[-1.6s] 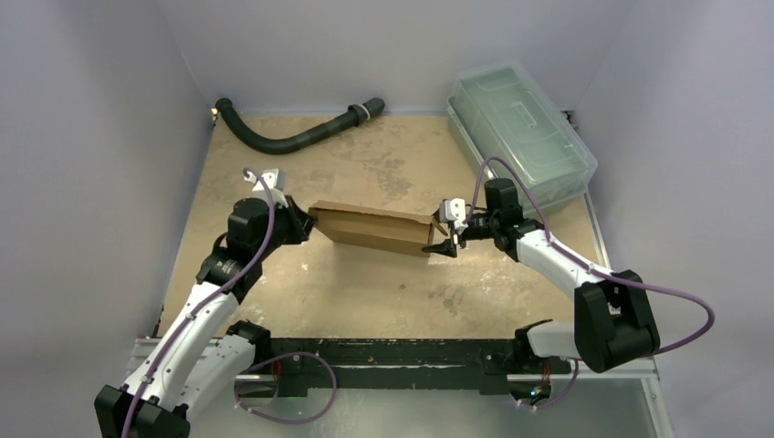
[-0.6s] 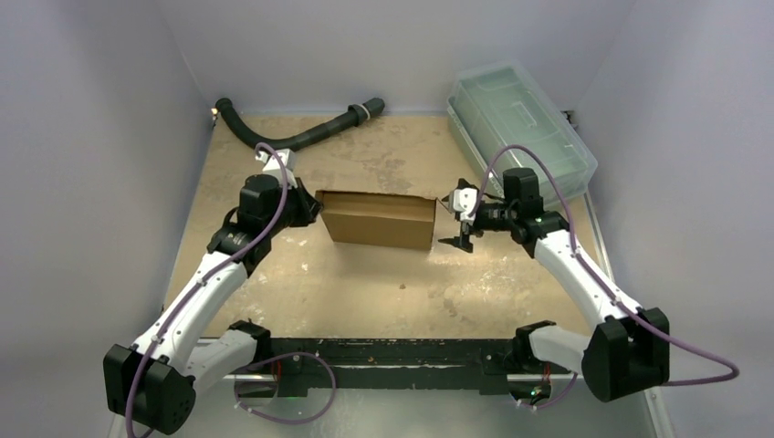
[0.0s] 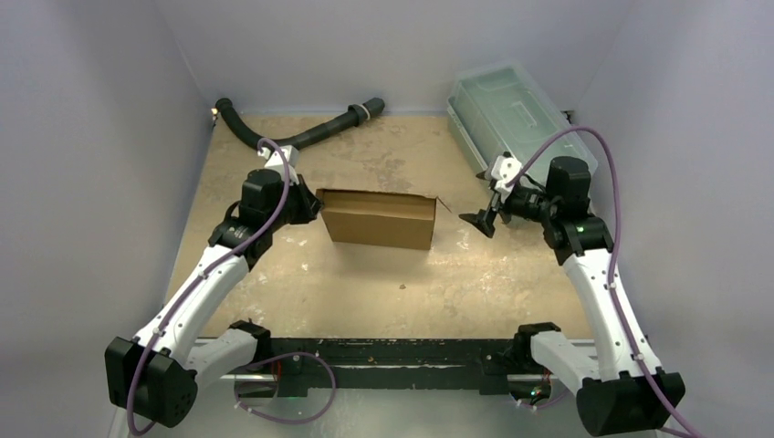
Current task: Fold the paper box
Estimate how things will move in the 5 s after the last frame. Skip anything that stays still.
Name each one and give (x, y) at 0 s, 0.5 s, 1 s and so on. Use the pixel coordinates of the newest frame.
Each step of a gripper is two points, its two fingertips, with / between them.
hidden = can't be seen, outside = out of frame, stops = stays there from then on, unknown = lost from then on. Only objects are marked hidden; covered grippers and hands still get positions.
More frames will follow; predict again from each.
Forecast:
robot's left gripper: (320, 202)/(321, 202) (320, 201)/(321, 201) (321, 201)/(322, 201) (323, 202)/(324, 201) (325, 203)/(327, 202) (323, 206)/(330, 205) (311, 206)/(328, 205) (292, 189)/(320, 187) (296, 184)/(303, 180) (326, 189)/(329, 188) (326, 204)/(329, 204)
robot's right gripper: (460, 214)/(476, 177) (448, 220)/(459, 201) (447, 205)/(448, 202) stops

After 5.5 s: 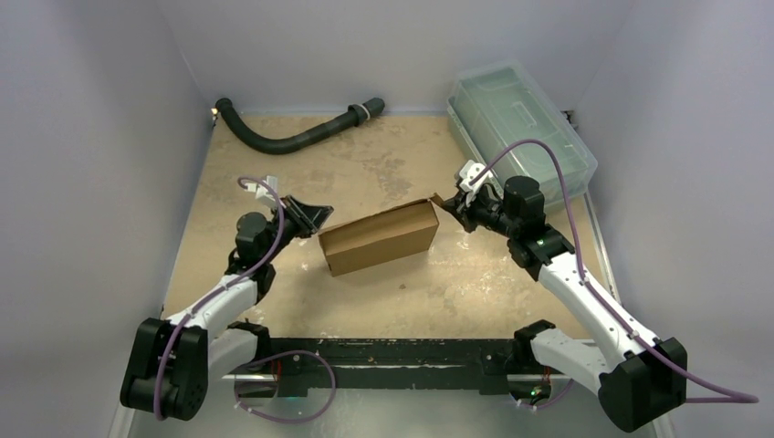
robot's left gripper: (329, 208)/(331, 207) (292, 190)/(312, 184) (278, 209)/(307, 212) (291, 214)/(319, 219) (275, 233)/(287, 227) (308, 238)/(311, 236) (320, 243)/(322, 242) (306, 238)/(309, 237) (283, 229)/(309, 222) (285, 223)/(309, 221) (280, 230)/(295, 222)
robot's right gripper: (442, 203)/(442, 203) (440, 203)/(440, 203) (438, 204)/(439, 202) (434, 211)/(443, 198) (452, 218)/(463, 199) (444, 245)/(444, 245) (431, 231)/(431, 231) (454, 227)/(456, 220) (448, 209)/(454, 188) (439, 211)/(443, 196) (442, 203)/(443, 200)

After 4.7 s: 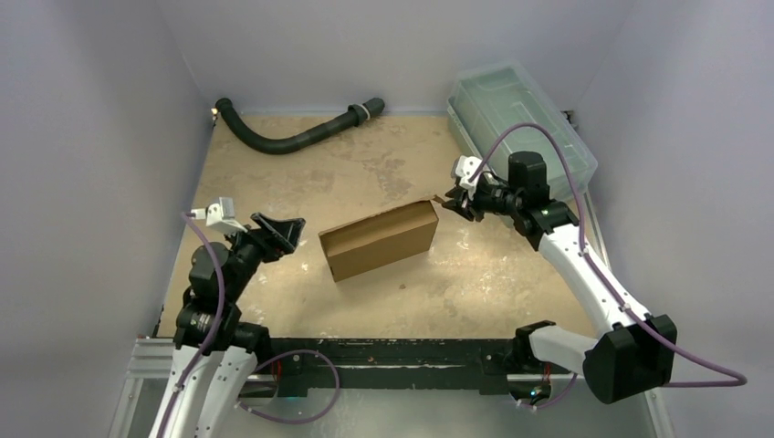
robot's left gripper: (281, 225)/(302, 219) (290, 241)/(300, 233) (303, 237)/(312, 231) (313, 236)/(321, 232) (320, 237)/(327, 233) (274, 209)/(297, 197) (286, 229)/(299, 228) (297, 253)/(297, 252) (313, 262)/(314, 261) (332, 256)/(333, 255) (318, 246)/(322, 244)
robot's right gripper: (442, 203)/(445, 196) (441, 203)/(442, 202) (440, 201)/(440, 201) (437, 203)/(437, 203) (431, 207)/(431, 207) (431, 208)/(437, 198) (446, 210)/(455, 191) (443, 226)/(443, 226) (438, 229)/(438, 229) (460, 212)/(463, 204) (456, 212)/(461, 198)

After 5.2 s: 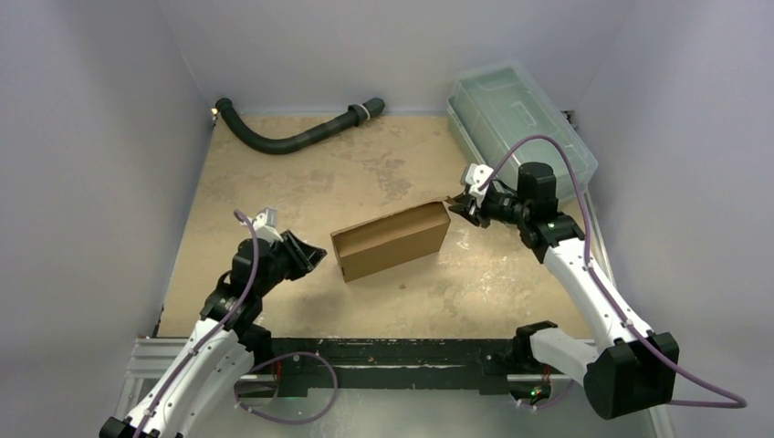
brown cardboard box: (391, 240) (391, 240) (391, 240) (391, 239) (391, 239) (392, 236) (390, 237) (389, 237) (390, 236) (391, 229) (391, 219)
robot's left gripper: (318, 254)/(324, 251) (321, 255)/(326, 253) (323, 254)/(327, 252) (326, 255)/(331, 253) (328, 254)/(333, 252) (331, 249)/(335, 248) (320, 242)/(326, 241) (324, 249)/(325, 249) (338, 275)/(339, 275) (350, 260)/(350, 260) (340, 234)/(341, 234)

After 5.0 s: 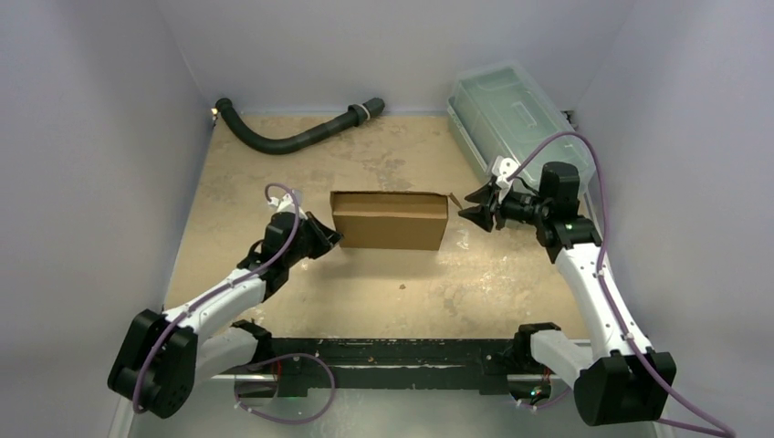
robot's left gripper: (340, 235)/(341, 234) (336, 218)/(337, 217) (342, 241)/(343, 241) (356, 243)/(357, 242) (351, 228)/(354, 228) (427, 264)/(436, 272) (447, 235)/(470, 241) (440, 217)/(452, 217) (447, 216)/(456, 216) stops
robot's right gripper: (459, 211)/(465, 198) (470, 192)/(476, 185) (455, 192)/(456, 191) (442, 201)/(442, 200) (433, 211)/(433, 210) stops

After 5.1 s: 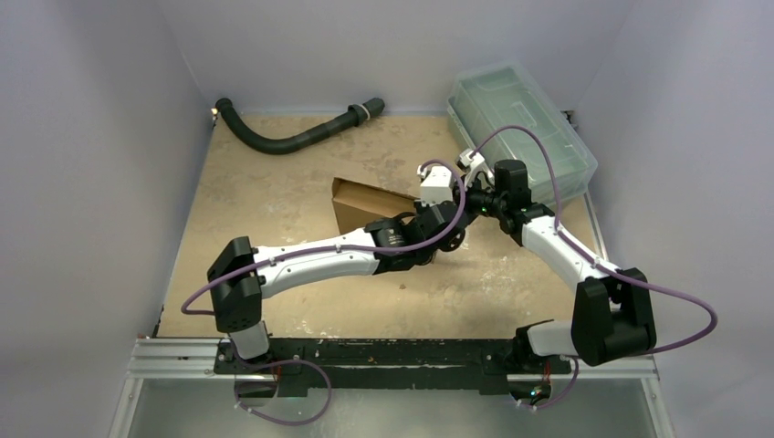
brown cardboard box: (387, 219) (385, 218) (382, 218) (381, 218) (376, 218) (375, 219) (375, 219) (374, 218) stops
robot's left gripper: (451, 219)/(452, 219) (445, 218)/(447, 218) (442, 219)/(443, 219) (440, 220)/(441, 220) (431, 221)/(432, 221) (430, 225)/(431, 226) (429, 226)/(430, 227) (429, 224)/(431, 224) (426, 223)/(427, 224) stops
robot's right gripper: (437, 211)/(438, 210) (437, 211)/(438, 210) (437, 214)/(439, 213) (441, 220)/(449, 208) (442, 237)/(447, 213) (431, 257)/(437, 223) (418, 253)/(426, 218) (413, 249)/(423, 217) (414, 244)/(421, 221) stops

